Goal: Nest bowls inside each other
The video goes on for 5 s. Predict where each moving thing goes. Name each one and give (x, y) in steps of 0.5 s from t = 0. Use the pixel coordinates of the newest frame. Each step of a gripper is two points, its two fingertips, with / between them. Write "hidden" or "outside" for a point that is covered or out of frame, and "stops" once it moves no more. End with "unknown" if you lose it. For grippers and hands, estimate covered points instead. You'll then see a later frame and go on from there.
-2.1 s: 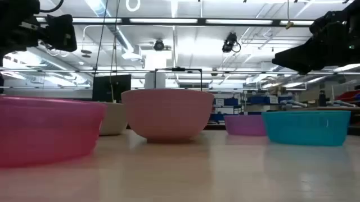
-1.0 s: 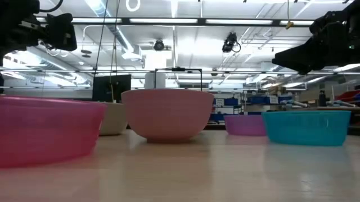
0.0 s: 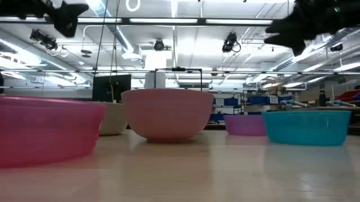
light pink bowl: (168, 115) (168, 115) (168, 115) (168, 115) (168, 115) (168, 115) (168, 115) (169, 109) (171, 98) (173, 87) (133, 73)
robot's left gripper: (87, 6)/outside outside outside outside (117, 10)/outside (122, 11)/outside (97, 46)/(98, 41) (87, 55)/(87, 52) (89, 55)/(89, 51) (98, 50)/(99, 45) (135, 1)/outside
robot's right gripper: (262, 32)/(261, 41) (206, 23)/(209, 30) outside/(183, 9) (176, 9)/(179, 20) (176, 6)/(178, 16) (178, 16)/(182, 24) (190, 41)/(196, 47) (187, 77)/(198, 84) (190, 114)/(201, 116) (187, 88)/(187, 88) (145, 71)/(145, 71)

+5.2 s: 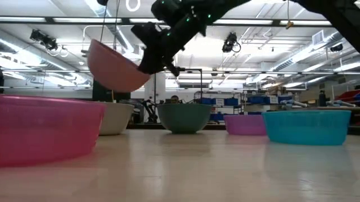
light pink bowl: (117, 67) (103, 86) (102, 99) (100, 109) (99, 113) stops
green bowl: (184, 118) (184, 118) (184, 118) (184, 118) (184, 118) (184, 118) (184, 118) (177, 107) (164, 87) (151, 68) (128, 59)
robot's left gripper: outside outside outside outside outside outside (133, 0)/outside (134, 0)/outside (134, 0)/outside outside outside
robot's right gripper: (133, 76)/(133, 76) (121, 90)/(122, 91) (122, 81)/(128, 85) (125, 72)/(131, 76) (125, 96)/(132, 98) (162, 82)/(167, 85) (164, 92)/(172, 95) (170, 117)/(178, 118) (173, 118)/(173, 118) (139, 65)/(139, 65) (105, 48)/(105, 48)

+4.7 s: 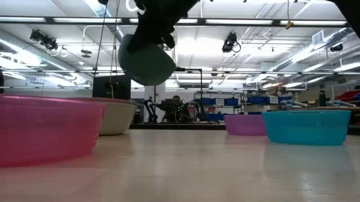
green bowl: (146, 60) (116, 58) (109, 68) (100, 92) (100, 93) (99, 95) (98, 98) (98, 100) (99, 102) (101, 104) (101, 104)
robot's left gripper: outside outside outside outside outside outside outside outside outside outside (126, 4)/outside
robot's right gripper: (128, 50)/(128, 50) (97, 41)/(97, 41) (90, 55)/(90, 55) (85, 65)/(92, 71) (87, 53)/(96, 61) (79, 55)/(88, 63) (87, 66)/(95, 72) (90, 73)/(99, 77) (75, 76)/(85, 81) (83, 82)/(92, 87) (159, 80)/(164, 79)

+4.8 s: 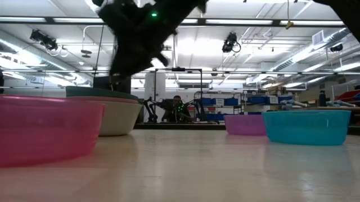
translucent purple bowl: (249, 125) (249, 125) (249, 125) (249, 125) (245, 123) (164, 65) (128, 69) hidden hidden hidden hidden
robot's left gripper: outside (106, 30)/(106, 22) (100, 31)/(99, 22) (104, 26)/(103, 16) (106, 25)/(105, 15) (123, 3)/outside outside outside (103, 13)/outside (55, 54)/(41, 37) (58, 86)/(47, 75)
robot's right gripper: (111, 75)/(118, 78) (207, 73)/(211, 71) (232, 89)/(236, 85) (232, 124)/(238, 119) (227, 136)/(228, 136) (142, 60)/(142, 60) (105, 53)/(105, 53) (96, 65)/(101, 69) (137, 62)/(144, 66) (230, 23)/(235, 24) (250, 9)/(255, 12)

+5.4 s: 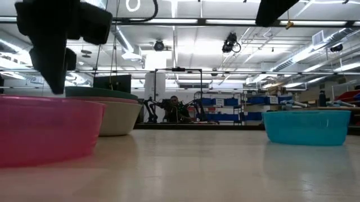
translucent magenta bowl: (38, 131) (35, 124) (29, 113) (51, 77) (109, 53) (101, 64) (98, 93) (100, 95) hidden hidden hidden
translucent turquoise bowl: (306, 128) (306, 128) (306, 128) (306, 128) (306, 128) (306, 128) (306, 128) (306, 128) (306, 128) (306, 128) (304, 119)
robot's left gripper: (61, 92)/(58, 76) (43, 129)/(34, 119) (38, 125)/(37, 125) (77, 84)/(77, 84) (115, 46)/(115, 46) (104, 66)/(104, 66) (98, 90)/(98, 90) (96, 90)/(96, 85) (103, 74)/(103, 67) (107, 59)/(102, 46) (112, 50)/(105, 34)
robot's right gripper: (258, 25)/(263, 26) (258, 26)/(264, 28) (257, 26)/(263, 27) (254, 24)/(260, 26) (249, 34)/(255, 35) (243, 49)/(251, 50) (243, 49)/(250, 50) (240, 48)/(248, 49) (240, 50)/(248, 51) (277, 79)/(285, 77) (293, 123)/(302, 121)

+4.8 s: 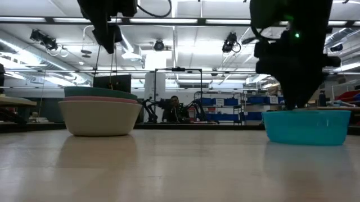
translucent turquoise bowl: (306, 128) (301, 105) (307, 105) (311, 105) (307, 123) (269, 115) (223, 100) (175, 75) (156, 54) (100, 56) hidden
robot's left gripper: (111, 52)/(104, 36) (116, 49)/(109, 34) (117, 51)/(111, 36) (119, 52)/(113, 39) (120, 54)/(116, 43) (123, 54)/(119, 44) (120, 55)/(119, 46) (117, 52)/(117, 44) (125, 19)/(128, 7) stops
robot's right gripper: (290, 110)/(299, 107) (289, 127)/(299, 125) (292, 127)/(302, 125) (294, 126)/(304, 124) (285, 117)/(295, 117) (298, 120)/(304, 120) (281, 113)/(281, 113) (192, 74)/(192, 74) (172, 57)/(172, 57) (122, 60)/(122, 60) (115, 78)/(115, 78)

